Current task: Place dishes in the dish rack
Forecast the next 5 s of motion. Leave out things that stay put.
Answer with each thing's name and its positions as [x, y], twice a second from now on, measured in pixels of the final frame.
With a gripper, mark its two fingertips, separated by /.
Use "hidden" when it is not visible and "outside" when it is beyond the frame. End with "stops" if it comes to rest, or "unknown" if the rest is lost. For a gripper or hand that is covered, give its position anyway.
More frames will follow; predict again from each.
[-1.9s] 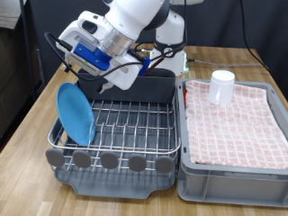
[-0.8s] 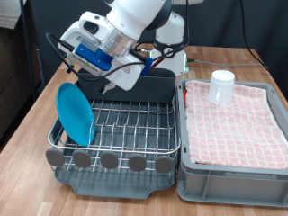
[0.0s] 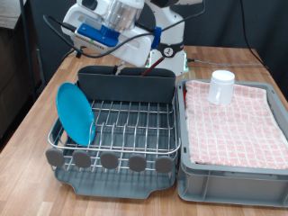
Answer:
robot gripper: [78, 57]/[113, 73] [85, 33]/[124, 47] [94, 6]/[135, 23] [122, 15]/[164, 26] [162, 25]/[202, 34] [189, 30]/[228, 39] [196, 25]/[233, 36] [205, 25]/[240, 35] [211, 36]/[247, 42] [211, 48]/[247, 52] [208, 57]/[245, 60]

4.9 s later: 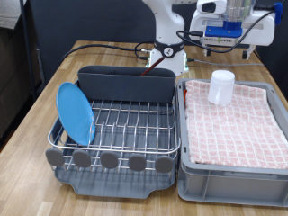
robot gripper: [208, 56]/[244, 59] [209, 60]/[245, 63] [212, 68]/[249, 71] [212, 74]/[248, 77] [207, 81]/[242, 85] [203, 86]/[238, 90] [201, 90]/[235, 94] [200, 94]/[234, 97] [200, 98]/[233, 100] [204, 99]/[227, 101] [208, 100]/[222, 102]

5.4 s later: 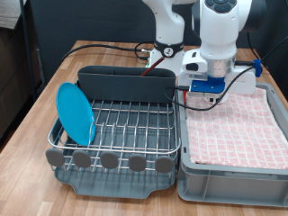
white mug: [218, 86] [213, 80] [208, 75] [193, 76] [169, 83] [165, 91] [177, 91] [188, 93] [188, 97] [188, 100] [184, 104]
robot gripper: [212, 101]/[217, 102] [207, 94]/[214, 95] [203, 87]/[210, 88] [191, 88]/[199, 89] [171, 93]/[179, 94] [166, 101]/[175, 102] [179, 102]/[188, 103] [191, 103]/[199, 104] [191, 108]/[200, 109] [191, 112]/[200, 113] [187, 116]/[196, 117]

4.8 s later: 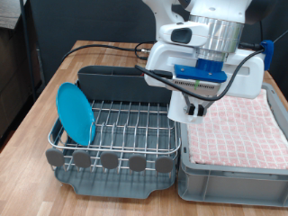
white mug: [188, 103] [180, 106] [176, 117] [174, 125] [174, 134] [173, 143] [170, 151] [167, 158] [165, 165] [165, 168] [164, 171]
robot gripper: [191, 115]/[200, 116] [181, 117]/[190, 119] [176, 128]/[186, 130] [175, 136]/[185, 137] [175, 144]/[185, 145] [174, 154]/[183, 155] [169, 163]/[178, 164] [166, 171]/[175, 171] [166, 179]/[175, 179] [160, 164]/[183, 165] [155, 149]/[191, 151]

